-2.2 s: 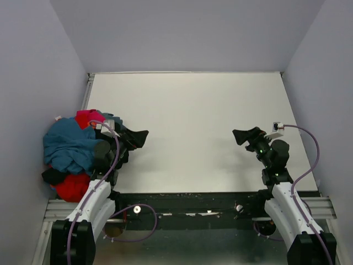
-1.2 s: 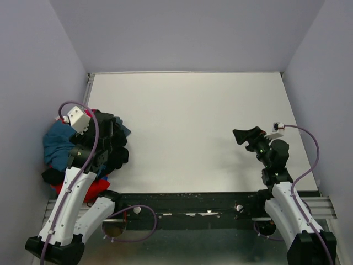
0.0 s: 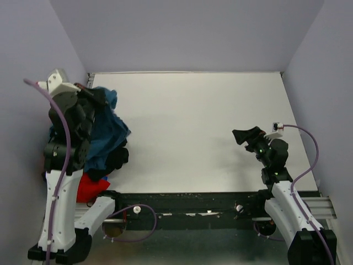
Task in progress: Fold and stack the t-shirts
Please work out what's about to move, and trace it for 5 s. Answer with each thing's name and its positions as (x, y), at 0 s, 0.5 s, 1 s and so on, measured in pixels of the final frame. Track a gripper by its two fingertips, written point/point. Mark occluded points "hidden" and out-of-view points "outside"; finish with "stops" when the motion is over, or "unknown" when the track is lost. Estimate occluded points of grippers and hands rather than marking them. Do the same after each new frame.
teal t-shirt: (95, 132) (186, 109) (215, 98) (203, 125) (203, 125) (203, 125) (203, 125) (200, 133) (197, 140) (195, 142) (195, 142)
robot's left gripper: (103, 89)/(103, 89) (212, 35)/(212, 35) (169, 81)/(170, 81) (145, 113)/(157, 105) (152, 118)/(167, 114) (172, 121)/(186, 123) (177, 127)/(190, 130) (171, 122)/(185, 125) (150, 124)/(167, 123) (142, 143)/(157, 139) (148, 139)/(148, 139)
robot's right gripper: (235, 130)/(245, 135) (236, 130)/(246, 135) (240, 128)/(251, 134) (235, 132)/(245, 138) (231, 135)/(240, 141) (234, 148)/(241, 153) (233, 156)/(233, 156) (207, 168)/(207, 168) (189, 163)/(205, 163) (228, 138)/(241, 144) (242, 133)/(253, 142)

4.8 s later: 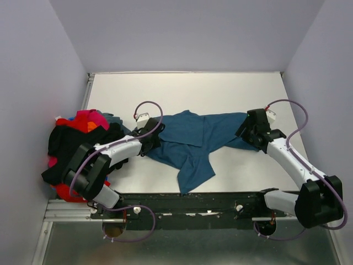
teal t-shirt: (195, 142) (193, 138) (187, 130) (185, 127) (185, 127) (185, 127) (186, 127) (193, 120) (177, 121) (176, 128) (177, 131)
robot's left gripper: (144, 145)/(154, 143) (145, 122)/(145, 122) (139, 97)/(154, 93) (155, 138)/(170, 138) (151, 167)/(166, 167) (157, 171)/(169, 170) (169, 166)/(169, 166) (143, 111)/(143, 111) (121, 115)/(121, 115) (113, 118)/(113, 118) (113, 121)/(113, 121)
robot's right gripper: (239, 133)/(250, 140) (248, 131)/(257, 140) (247, 129)/(254, 138) (249, 128)/(249, 128) (244, 124)/(244, 124) (244, 122)/(244, 122) (245, 121)/(245, 121) (244, 97)/(244, 97) (219, 135)/(219, 135) (197, 161)/(205, 161) (212, 164)/(223, 166)

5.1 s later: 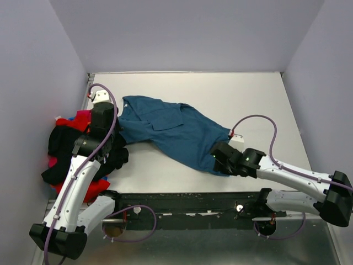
teal t-shirt: (177, 132) (177, 132) (179, 130) (184, 123) (189, 91) (188, 76) (196, 94) (201, 100) (201, 90) (200, 102) (199, 115)
robot's left gripper: (113, 121)/(113, 121) (113, 121)/(113, 121) (114, 120)/(114, 120) (126, 103)/(126, 103) (117, 15)/(117, 15) (86, 20)/(86, 20) (127, 13)/(127, 13) outside (149, 50)/(149, 50) (139, 104)/(139, 104) (136, 142)/(136, 142)
robot's right gripper: (215, 166)/(225, 169) (229, 170)/(235, 173) (227, 170)/(227, 170) (243, 118)/(243, 118) (274, 40)/(274, 40) (297, 51)/(297, 51) (278, 50)/(278, 50) (293, 29)/(293, 29) (268, 77)/(268, 77) (268, 119)/(268, 119) (268, 144)/(268, 144)

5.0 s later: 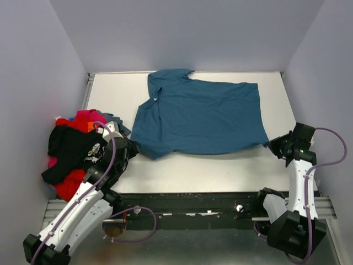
robot's left gripper: (136, 142)/(136, 142) (141, 133)/(141, 133) (141, 121)/(141, 121) (138, 158)/(143, 155) (138, 125)/(154, 120) (150, 94)/(165, 91) (159, 95)/(166, 94) (151, 94)/(151, 94) (131, 92)/(143, 86) (127, 96)/(141, 90) (129, 133)/(143, 127)
robot's right gripper: (268, 144)/(268, 144) (264, 153)/(264, 153) (273, 139)/(273, 139) (272, 157)/(272, 157) (271, 154)/(271, 154) (268, 151)/(268, 151) (267, 151)/(267, 151) stops

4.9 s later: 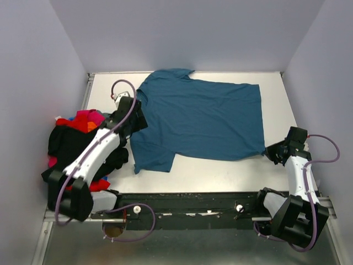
teal t-shirt: (195, 119) (195, 119) (195, 119) (195, 119) (195, 118) (197, 116) (198, 111) (198, 107) stops
robot's left gripper: (129, 128)/(143, 123) (129, 158)/(140, 152) (132, 172)/(141, 166) (139, 165)/(139, 165) (142, 152)/(142, 152) (147, 132)/(147, 132) (145, 113)/(145, 113) (147, 98)/(147, 98) (147, 94)/(147, 94) (149, 94)/(149, 94) (146, 92)/(146, 92)
robot's right gripper: (265, 152)/(265, 152) (265, 152)/(265, 152) (265, 152)/(265, 152) (264, 152)/(264, 152) (264, 152)/(264, 152) (263, 148)/(263, 148) (265, 138)/(265, 138) (266, 133)/(266, 133) (265, 128)/(265, 128) (263, 124)/(263, 124) (263, 120)/(263, 120)

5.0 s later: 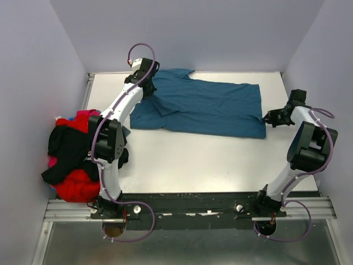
teal t-shirt: (197, 105) (197, 105) (197, 105) (197, 105) (197, 105) (197, 105) (197, 105) (198, 103) (199, 102) (197, 111) (196, 116)
robot's left gripper: (146, 92)/(146, 92) (145, 95)/(146, 95) (138, 96)/(153, 91) (134, 118)/(147, 111) (132, 120)/(144, 113) (134, 130)/(142, 123) (133, 131)/(138, 125) (134, 127)/(134, 127) (129, 98)/(129, 98) (127, 141)/(127, 141) (127, 136)/(127, 136)
robot's right gripper: (263, 120)/(263, 120) (262, 118)/(263, 120) (266, 119)/(268, 126) (261, 135)/(262, 141) (263, 138)/(263, 138) (264, 137)/(264, 137) (264, 137)/(264, 137) (264, 137)/(264, 137) (273, 117)/(273, 117) (261, 150)/(261, 150) (265, 147)/(265, 147)

